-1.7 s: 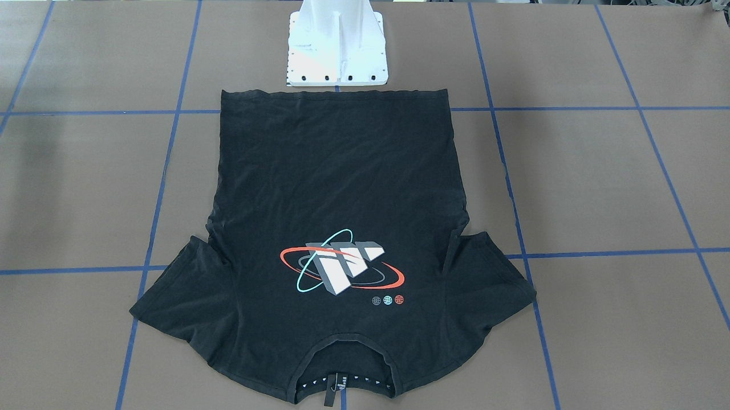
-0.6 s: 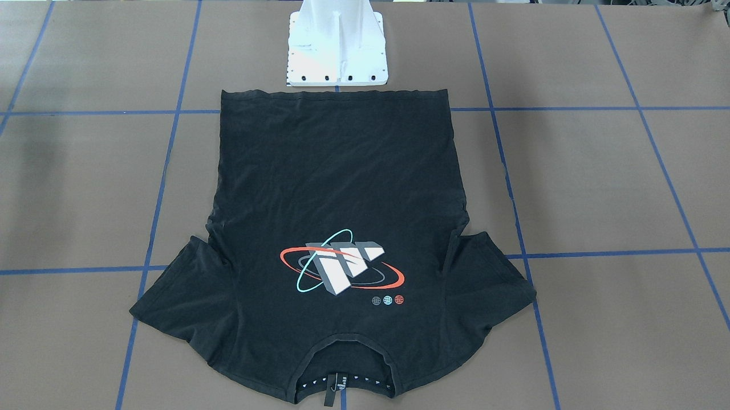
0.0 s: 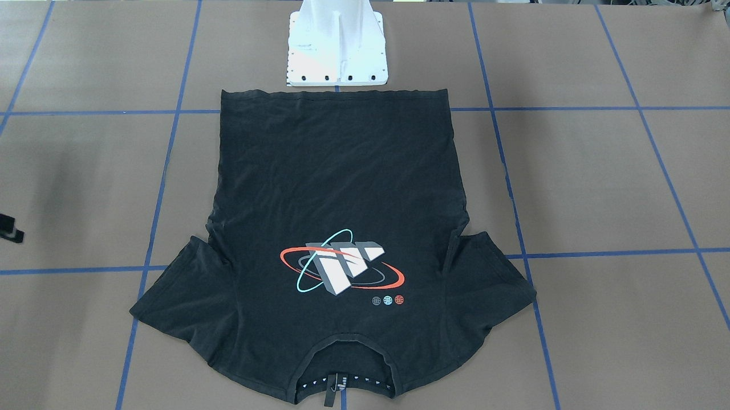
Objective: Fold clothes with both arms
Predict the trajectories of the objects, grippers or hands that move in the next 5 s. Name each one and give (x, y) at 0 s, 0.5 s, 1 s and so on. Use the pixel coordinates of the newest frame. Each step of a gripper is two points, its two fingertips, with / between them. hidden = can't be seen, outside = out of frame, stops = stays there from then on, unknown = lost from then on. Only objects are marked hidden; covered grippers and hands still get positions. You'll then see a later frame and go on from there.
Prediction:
robot's right gripper: (26, 243)/outside (103, 284)/(59, 289) (140, 305)/(101, 305) (149, 308)/(113, 310) (144, 310)/(128, 311) (139, 308)/(139, 308) (132, 279)/(131, 279) (149, 276)/(149, 276) (214, 282)/(213, 282) (262, 287)/(261, 287) (273, 294)/(273, 294)

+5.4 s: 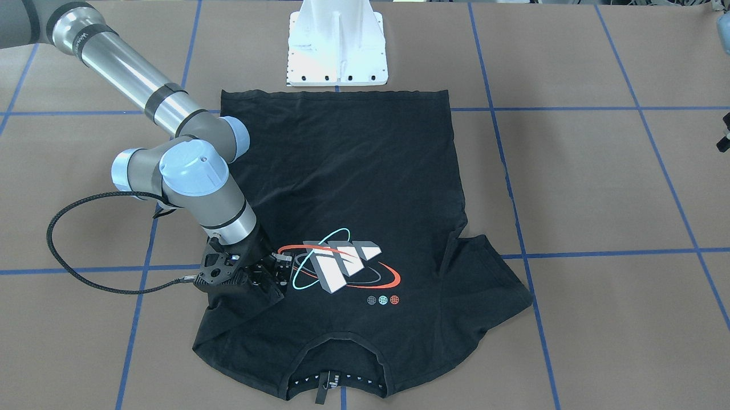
robot's left gripper: outside/(721, 150) (705, 198)/(659, 182) (615, 232)/(573, 215) (580, 288)/(541, 272) (557, 299)/(524, 287) (542, 305)/(524, 299) (536, 303)/(518, 297) (533, 302)/(520, 298) (530, 302)/(523, 300) (508, 289)/(507, 288) (454, 270)/(454, 270)
robot's right gripper: (283, 292)/(269, 292) (267, 249)/(229, 249) (241, 209)/(201, 209) (224, 193)/(187, 192) stops

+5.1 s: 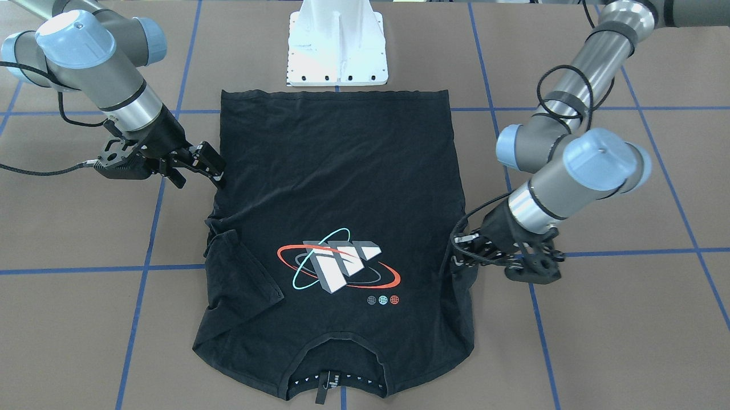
robot's left gripper: (444, 271)/(444, 271) (415, 292)/(415, 292) (418, 282)/(402, 281) (448, 230)/(411, 222) (453, 212)/(418, 204) stops
robot's right gripper: (222, 188)/(185, 187) (222, 189)/(185, 187) (225, 188)/(188, 186) (240, 174)/(210, 164) (234, 134)/(207, 122) (242, 115)/(219, 104) (240, 105)/(219, 94) (234, 103)/(214, 91) stops

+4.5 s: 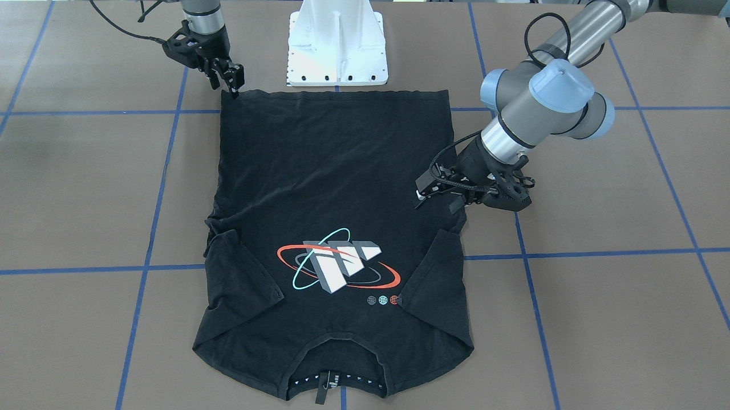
robot's left gripper: (449, 212)/(415, 206) (448, 213)/(414, 207) (447, 212)/(414, 207) (446, 192)/(415, 189) (466, 151)/(438, 151) (458, 117)/(430, 121) (447, 99)/(424, 105) (455, 94)/(433, 101) (452, 92)/(433, 98) (447, 92)/(435, 96) (442, 89)/(442, 89)
robot's right gripper: (235, 99)/(218, 90) (234, 99)/(219, 91) (226, 96)/(226, 96) (223, 93)/(223, 93) (219, 86)/(218, 86) stops

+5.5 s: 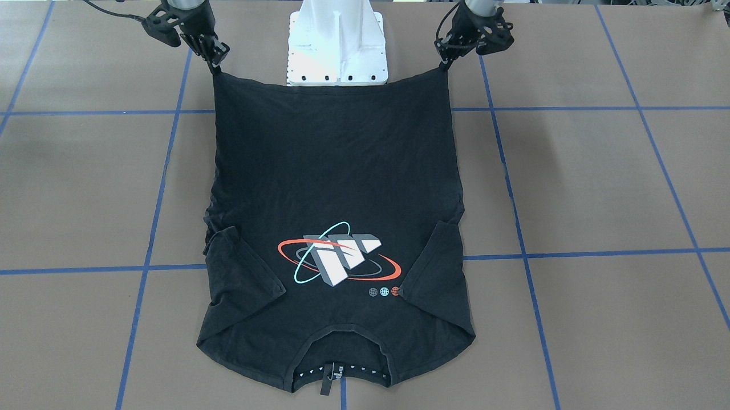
black printed T-shirt: (335, 235) (336, 226) (337, 239) (338, 253) (339, 268) (339, 275) (340, 281) stops
robot's left gripper: (442, 69)/(442, 69) (442, 49)/(442, 49) (457, 69)/(456, 69) (483, 139)/(482, 139) (498, 198)/(497, 198) (495, 233)/(495, 233) (502, 256)/(501, 256) (505, 280)/(504, 280) (506, 291)/(505, 291) (509, 296)/(509, 296) (510, 296)/(509, 296)
robot's right gripper: (217, 74)/(217, 74) (207, 63)/(207, 63) (198, 81)/(198, 81) (192, 130)/(192, 130) (171, 188)/(170, 188) (177, 254)/(177, 254) (179, 301)/(179, 301) (175, 313)/(174, 313) (176, 318)/(176, 318) (180, 328)/(180, 328) (186, 330)/(185, 330)

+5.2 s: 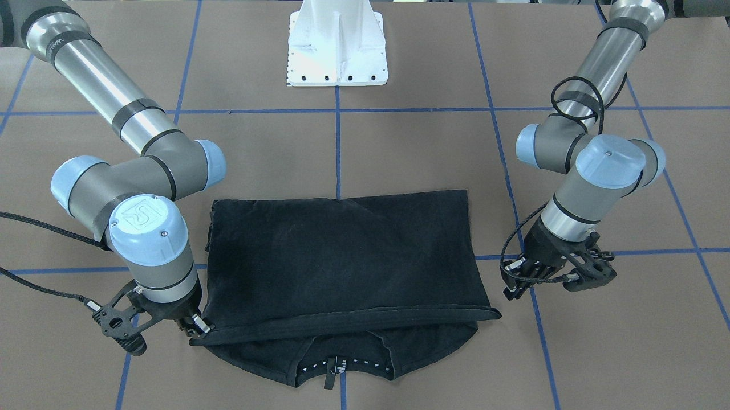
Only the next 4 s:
robot's left gripper: (514, 296)/(507, 297) (524, 292)/(501, 297) (525, 291)/(502, 296) (526, 291)/(502, 296) (531, 292)/(507, 298) stops
robot's right gripper: (194, 334)/(185, 326) (211, 326)/(186, 305) (216, 245)/(194, 229) (223, 207)/(205, 191) (227, 206)/(208, 190) (229, 209)/(211, 192) (231, 212)/(214, 196) (227, 210)/(219, 201) (224, 204)/(224, 204)

